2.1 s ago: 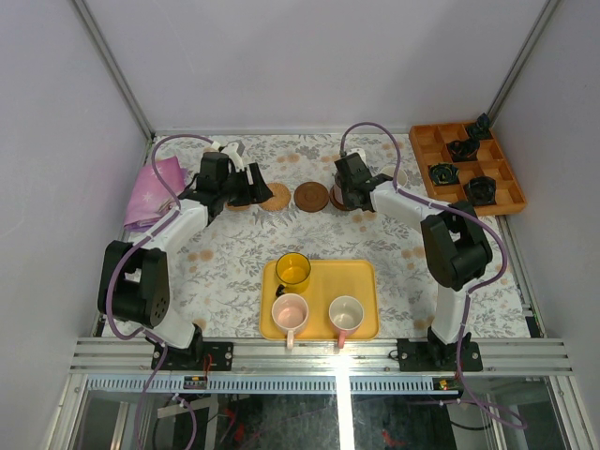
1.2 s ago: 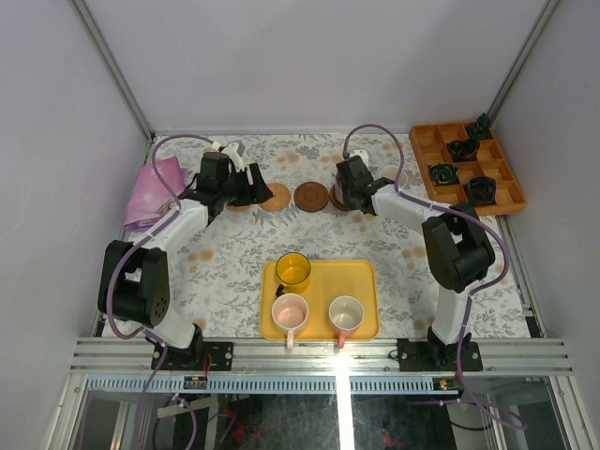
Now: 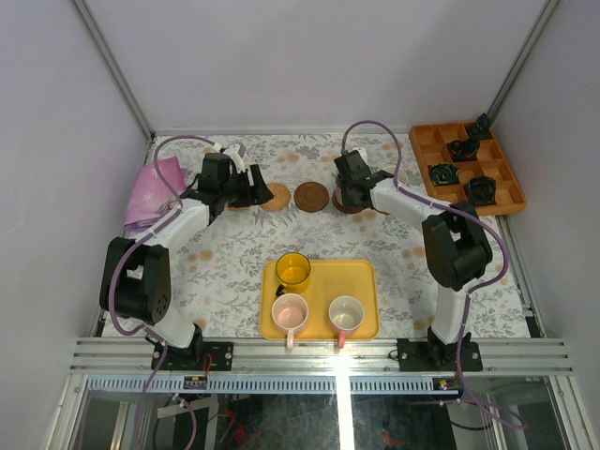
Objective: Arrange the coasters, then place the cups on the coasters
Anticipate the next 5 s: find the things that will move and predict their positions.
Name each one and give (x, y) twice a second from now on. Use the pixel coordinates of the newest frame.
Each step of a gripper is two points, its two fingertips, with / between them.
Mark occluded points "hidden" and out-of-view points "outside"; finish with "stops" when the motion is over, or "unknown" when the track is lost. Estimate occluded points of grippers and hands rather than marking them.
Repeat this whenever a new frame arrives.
pink mug with white interior: (346, 316) (346, 316) (346, 316) (346, 317) (348, 323) (350, 321) (351, 316) (351, 306) (351, 283) (359, 278) (362, 278)
robot's left gripper: (252, 197)/(271, 195) (252, 197)/(271, 195) (253, 197)/(272, 195) (252, 200)/(271, 198) (250, 204)/(270, 202) (250, 204)/(270, 202) (250, 204)/(270, 202) (253, 220)/(272, 219) (257, 234)/(275, 234) (264, 246)/(281, 247) (274, 270)/(293, 275)
robot's right gripper: (350, 202)/(359, 201) (348, 202)/(362, 201) (352, 201)/(376, 200) (347, 270)/(369, 264) (345, 296)/(366, 289) (349, 282)/(372, 277) (355, 300)/(371, 296) (358, 302)/(360, 301) (365, 277)/(367, 276) (363, 268)/(382, 259) (360, 263)/(382, 253)

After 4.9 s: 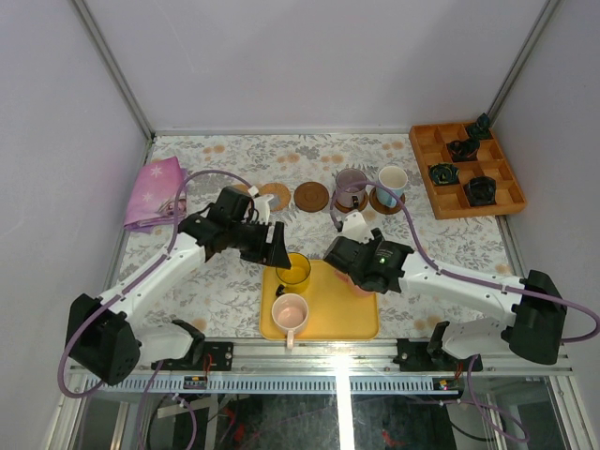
yellow mug with black handle: (292, 272) (292, 272) (293, 271) (295, 267) (292, 254) (294, 219) (305, 187) (311, 178) (309, 177) (309, 181) (310, 183)
robot's left gripper: (273, 262)/(291, 266) (269, 276)/(290, 281) (272, 287)/(288, 290) (286, 289)/(290, 290) (281, 263)/(285, 265) (283, 230)/(288, 231) (292, 199)/(296, 200) (301, 187)/(305, 188) (301, 185)/(305, 186) (302, 193)/(306, 194) (302, 193)/(306, 194)
robot's right gripper: (362, 266)/(383, 256) (360, 260)/(382, 251) (358, 253)/(380, 244) (360, 252)/(383, 243) (360, 247)/(382, 239) (364, 234)/(382, 229) (370, 224)/(387, 221) (372, 215)/(389, 212) stops

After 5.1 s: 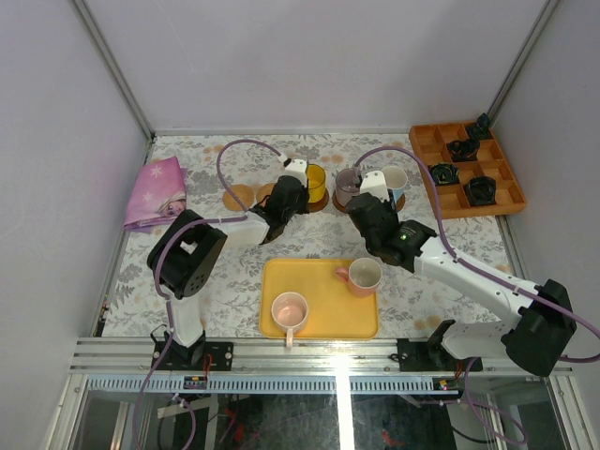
robot's left gripper: (302, 193)/(305, 194) (300, 196)/(316, 198) (300, 195)/(318, 198) (306, 201)/(323, 203) (306, 202)/(327, 206) (297, 198)/(320, 204) (311, 227)/(322, 247) (321, 259)/(323, 283) (336, 256)/(339, 280) (342, 255)/(344, 277) (344, 263)/(345, 280)
robot's right gripper: (371, 216)/(386, 213) (370, 216)/(386, 213) (370, 218)/(385, 215) (369, 219)/(384, 215) (370, 220)/(385, 217) (370, 218)/(387, 215) (376, 218)/(394, 218) (382, 232)/(399, 232) stops

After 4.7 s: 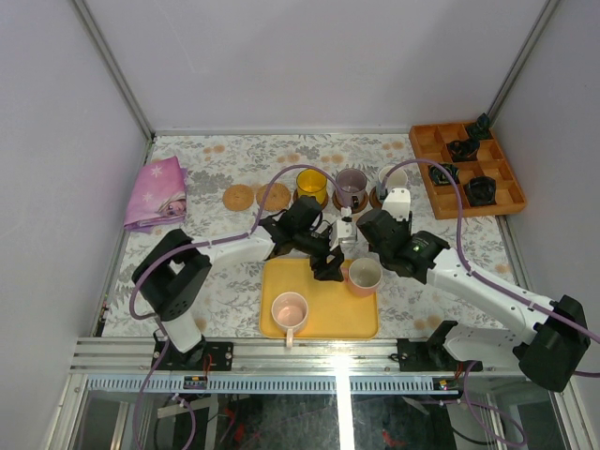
pink mug with white interior: (363, 278) (363, 278) (364, 274) (361, 262) (331, 227) (290, 191) (263, 175) (266, 180) (268, 182) stops
robot's left gripper: (343, 258)/(344, 279) (344, 264)/(345, 281) (349, 271)/(349, 273) (347, 269)/(347, 271) (321, 240)/(323, 243) (282, 206)/(285, 207) (257, 186)/(260, 186) (262, 188)/(265, 188) (265, 192)/(268, 191) (266, 196)/(269, 196) (261, 196)/(278, 195)
robot's right gripper: (379, 235)/(396, 235) (379, 235)/(396, 235) (380, 234)/(397, 235) (382, 233)/(398, 233) (377, 224)/(393, 224) (364, 202)/(378, 201) (363, 198)/(377, 197) (359, 200)/(372, 198) stops

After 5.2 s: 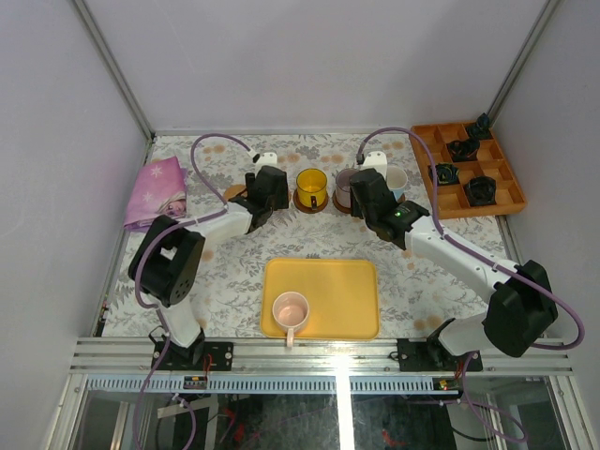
pale pink cup: (291, 313) (291, 313) (291, 313) (291, 313) (290, 311) (287, 290) (296, 277) (296, 274) (296, 273) (296, 273) (291, 268)
robot's left gripper: (261, 196)/(280, 195) (248, 201)/(276, 199) (261, 245)/(292, 251) (266, 300)/(291, 306) (273, 302)/(278, 303) (274, 277)/(275, 278) (287, 261)/(287, 262) (276, 243)/(300, 262) (273, 274)/(298, 288) (271, 283)/(296, 293) (283, 286)/(286, 287)
robot's right gripper: (358, 200)/(371, 199) (358, 200)/(371, 198) (357, 204)/(369, 203) (361, 214)/(374, 212) (362, 215)/(374, 213) stops

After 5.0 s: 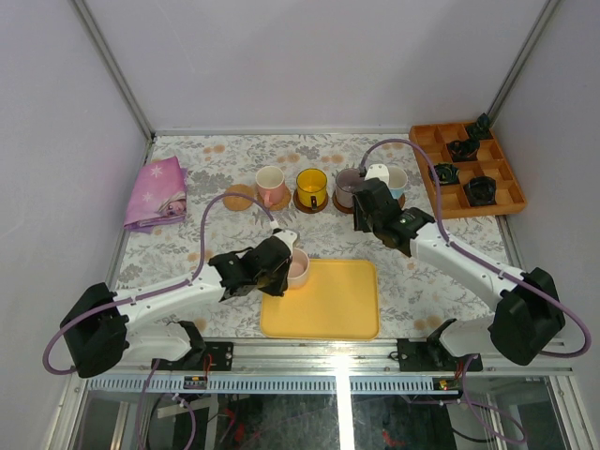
pale pink cup: (292, 269) (279, 245) (240, 198) (228, 182) (231, 177) (230, 178) (230, 178) (232, 181) stops
robot's left gripper: (284, 286)/(286, 287) (275, 262)/(278, 263) (238, 220)/(242, 221) (227, 202)/(230, 202) (230, 193)/(233, 192) (229, 193)/(232, 193) (228, 194)/(231, 193) (231, 196)/(234, 195) stops
robot's right gripper: (359, 217)/(370, 215) (356, 213)/(368, 211) (347, 195)/(347, 195) (331, 203)/(331, 203) (324, 203)/(324, 203) (319, 203)/(319, 203) (317, 204)/(317, 204) (326, 206)/(326, 206) (332, 201)/(332, 201) stops

